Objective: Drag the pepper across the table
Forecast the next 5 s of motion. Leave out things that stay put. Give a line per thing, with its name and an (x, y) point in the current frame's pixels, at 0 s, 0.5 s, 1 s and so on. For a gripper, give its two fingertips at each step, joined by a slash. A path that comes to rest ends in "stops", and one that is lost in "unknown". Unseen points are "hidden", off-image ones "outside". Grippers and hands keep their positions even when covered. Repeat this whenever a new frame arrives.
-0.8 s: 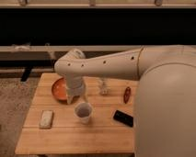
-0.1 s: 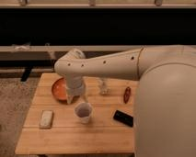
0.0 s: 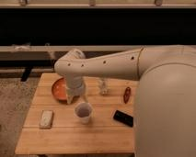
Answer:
robot's right gripper: (69, 103)/(88, 101) (69, 103)/(88, 101) (69, 103)/(88, 101) (70, 103)/(89, 101) (89, 96)/(107, 97) (111, 90)/(128, 93) (117, 94)/(133, 99) (119, 95)/(134, 99) (119, 96)/(133, 100) (119, 99)/(130, 102) (124, 100)/(125, 101)

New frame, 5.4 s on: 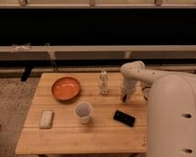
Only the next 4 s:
dark red pepper: (126, 94) (122, 97) (119, 100) (114, 101) (108, 106) (105, 113) (106, 117) (108, 120) (109, 121)
robot's right gripper: (124, 100)/(125, 100) (121, 102)/(122, 102) (117, 104)/(118, 105) (112, 106)/(113, 106) (106, 111)/(107, 111) (102, 118)/(105, 118) (96, 121)/(112, 122) (96, 121)/(117, 122) (100, 114)/(121, 114)

